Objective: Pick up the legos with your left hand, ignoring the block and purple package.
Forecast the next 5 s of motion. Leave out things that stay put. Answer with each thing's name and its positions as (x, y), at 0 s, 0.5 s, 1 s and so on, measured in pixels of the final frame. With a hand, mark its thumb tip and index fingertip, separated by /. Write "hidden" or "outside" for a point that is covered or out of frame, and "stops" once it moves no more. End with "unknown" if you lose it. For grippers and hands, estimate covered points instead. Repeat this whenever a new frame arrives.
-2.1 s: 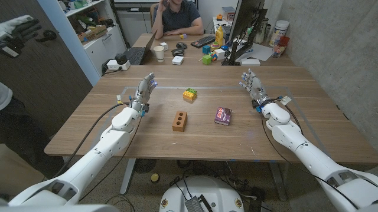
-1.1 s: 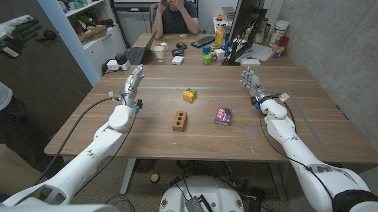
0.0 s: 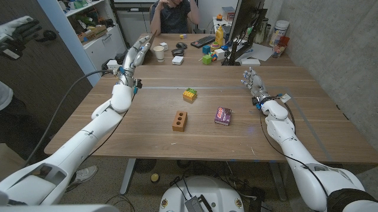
left robot hand: (149, 45)/(149, 37) (156, 38)/(155, 29) (162, 33)/(161, 23) (170, 29)/(169, 17) (179, 31)/(181, 18) (188, 33)/(192, 19) (197, 35)/(204, 19) (198, 43)/(206, 28) (199, 52)/(207, 37) (198, 59)/(203, 45) (198, 66)/(202, 52)
seated person's left hand (as seen): (166, 4)/(169, 2) (165, 5)/(168, 4) (165, 8)/(167, 8) (160, 8)/(164, 7) (163, 7)/(166, 5) (165, 6)/(168, 4) (168, 5)/(171, 2) (168, 6)/(172, 3) (170, 6)/(174, 5) (174, 6)/(178, 9) (177, 14)/(180, 17)

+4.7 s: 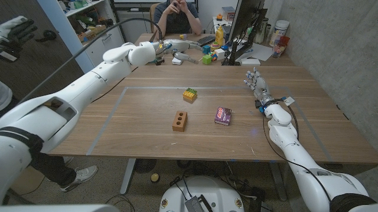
left robot hand: (198, 62)/(202, 49) (197, 68)/(202, 54) (197, 73)/(203, 60) (196, 79)/(202, 66) (195, 84)/(201, 73) (193, 88)/(199, 77) (191, 92)/(199, 81) (190, 94)/(198, 84) (189, 96)/(198, 86) (189, 97)/(197, 89) (188, 98)/(197, 90)
seated person's left hand (as seen): (175, 6)/(179, 10) (177, 19)/(181, 22) (179, 33)/(183, 34) (180, 38)/(184, 39) (181, 41)/(186, 42) stops
seated person's right hand (as seen): (177, 5)/(173, 2) (181, 5)/(178, 2) (186, 5)/(184, 1) (186, 4)/(184, 3) (186, 4)/(183, 6) (186, 4)/(182, 7) (187, 4)/(184, 6) (188, 4)/(185, 4) (185, 4)/(183, 5) (181, 4)/(178, 4) (180, 4)/(178, 3)

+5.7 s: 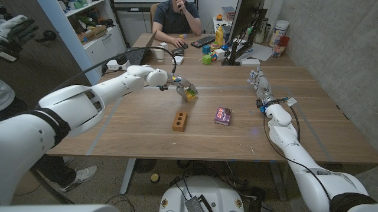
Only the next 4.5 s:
yellow and green lego stack: (190, 94) (189, 94) (188, 94) (188, 90) (188, 85) (187, 77) (187, 70) (187, 63) (187, 56) (187, 54)
left robot hand: (186, 99)/(196, 92) (185, 98)/(196, 92) (184, 98)/(195, 92) (185, 94)/(195, 88) (185, 90)/(195, 82) (184, 82)/(195, 74) (184, 76)/(194, 66) (184, 69)/(194, 59) (183, 63)/(193, 51) (182, 61)/(193, 48)

